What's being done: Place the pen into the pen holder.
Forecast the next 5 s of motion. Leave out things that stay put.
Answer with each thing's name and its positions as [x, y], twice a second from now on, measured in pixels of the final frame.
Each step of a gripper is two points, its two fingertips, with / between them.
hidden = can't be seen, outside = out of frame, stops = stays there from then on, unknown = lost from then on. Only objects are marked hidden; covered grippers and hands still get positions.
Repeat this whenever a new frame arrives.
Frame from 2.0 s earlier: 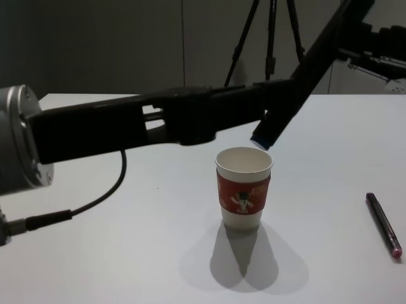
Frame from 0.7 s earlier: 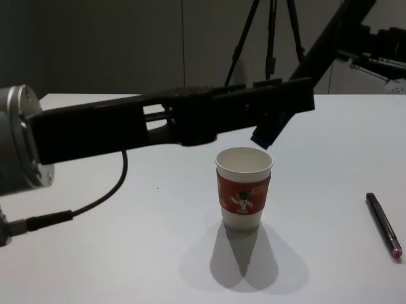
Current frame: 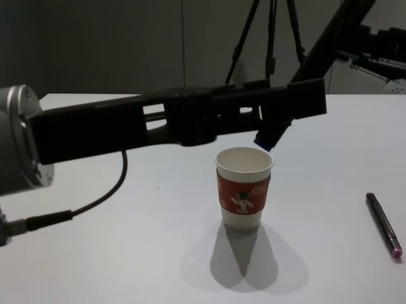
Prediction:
black pen with blue ends: [315, 68] [313, 69] [334, 69] [358, 68] [369, 67] [364, 67] [349, 66] [329, 68] [318, 72] [307, 76] [296, 81]
right gripper: [336, 36]/[339, 41] [336, 36]/[339, 41] [356, 37]/[359, 41] [379, 38]/[382, 41] [384, 48]/[388, 48] [369, 61]/[376, 60] [348, 66]/[357, 65] [325, 70]/[335, 68] [313, 74]/[323, 73] [301, 79]/[312, 77] [291, 83]/[302, 81]

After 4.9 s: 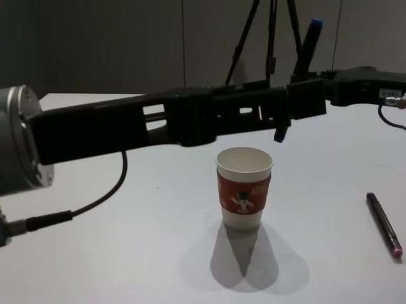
black pen with blue ends: [298, 80] [289, 83] [282, 85] [273, 89] [264, 96] [257, 105] [255, 113] [255, 125] [249, 160] [240, 176] [238, 176]
right gripper: [292, 82]/[303, 80] [283, 87]/[295, 84] [276, 88]/[288, 85] [267, 92]/[279, 89] [258, 99]/[269, 96] [251, 108]/[263, 105] [250, 115]/[261, 112] [250, 119]/[261, 117] [242, 121]/[271, 111] [237, 123]/[279, 105] [240, 121]/[283, 103]

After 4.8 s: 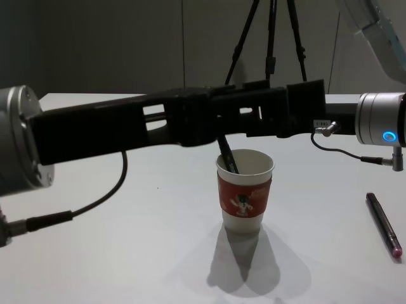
black pen with blue ends: [235, 173] [241, 182] stops
left gripper: [323, 96]/[265, 91] [323, 96]/[265, 91] [323, 96]/[265, 91] [314, 102]/[257, 95] [268, 128]/[219, 113] [216, 144]/[169, 124] [171, 146]/[122, 125] [128, 142]/[77, 118] [100, 136]/[46, 112] [92, 133]/[37, 109] [91, 133]/[36, 108]
right gripper: [237, 123]/[280, 105] [245, 119]/[287, 101] [259, 113]/[301, 95] [276, 111]/[315, 92] [306, 119]/[344, 99] [344, 129]/[386, 105] [377, 130]/[405, 106] [392, 130]/[405, 106] stops

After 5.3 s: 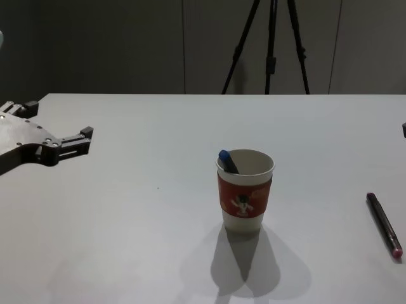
right gripper: [405, 130]/[405, 106] outside outside outside outside outside outside outside [395, 187]/[405, 175] [395, 192]/[405, 180] [392, 199]/[405, 189]

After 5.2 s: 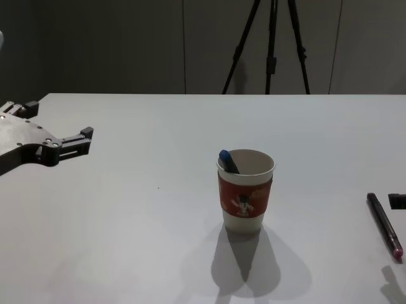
right gripper: [391, 201]/[405, 193] [383, 207]/[405, 199] [376, 212]/[405, 205] [369, 216]/[405, 210] [364, 219]/[405, 213] [361, 222]/[405, 217] [358, 226]/[405, 220] [358, 230]/[405, 223] [358, 231]/[405, 224] [361, 230]/[405, 224] [371, 229]/[396, 224]

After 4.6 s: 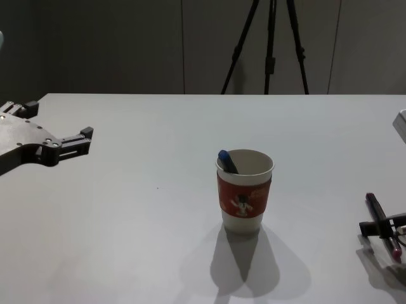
black pen with pink ends: [384, 225] [382, 226] [382, 227] [383, 221] [380, 201] [366, 173] [353, 148] [342, 125] [326, 108] [309, 98] [296, 93]
right gripper: [362, 229]/[405, 224] [373, 228]/[394, 224] [377, 228]/[389, 225] [379, 223]/[390, 220] [376, 204]/[387, 199] [363, 177]/[374, 172] [350, 152]/[362, 146] [338, 129]/[350, 123] [322, 113]/[334, 107] [306, 105]/[317, 98] [293, 101]/[304, 93]

